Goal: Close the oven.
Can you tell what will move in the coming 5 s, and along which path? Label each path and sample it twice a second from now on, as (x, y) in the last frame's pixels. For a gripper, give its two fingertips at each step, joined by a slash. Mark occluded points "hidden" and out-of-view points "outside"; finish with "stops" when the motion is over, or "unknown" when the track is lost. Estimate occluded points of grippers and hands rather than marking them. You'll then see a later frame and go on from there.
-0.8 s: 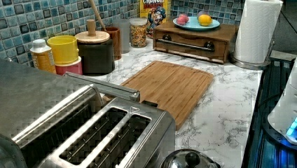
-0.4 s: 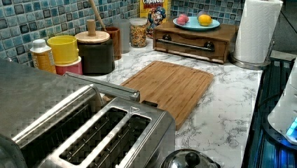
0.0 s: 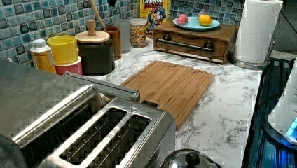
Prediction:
glass oven door with metal handle: (87, 99) (87, 99) (87, 99) (87, 99) (87, 99) (87, 99) (87, 99) (87, 99) (87, 98) (85, 95) (82, 90)
black robot gripper: (111, 6)/(113, 7) (114, 18)/(116, 20) (116, 31)/(119, 32) (115, 48)/(118, 50) (109, 69)/(112, 70) (104, 85)/(107, 86) (104, 86)/(107, 88) (106, 89)/(109, 90) (105, 86)/(109, 88) (103, 80)/(107, 82) (97, 73)/(101, 74)

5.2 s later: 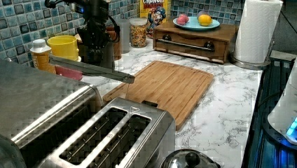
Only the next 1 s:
glass oven door with metal handle: (81, 89) (78, 87) (69, 85)
black robot gripper: (92, 71)/(97, 72) (86, 67)/(90, 69) (64, 65)/(68, 67)

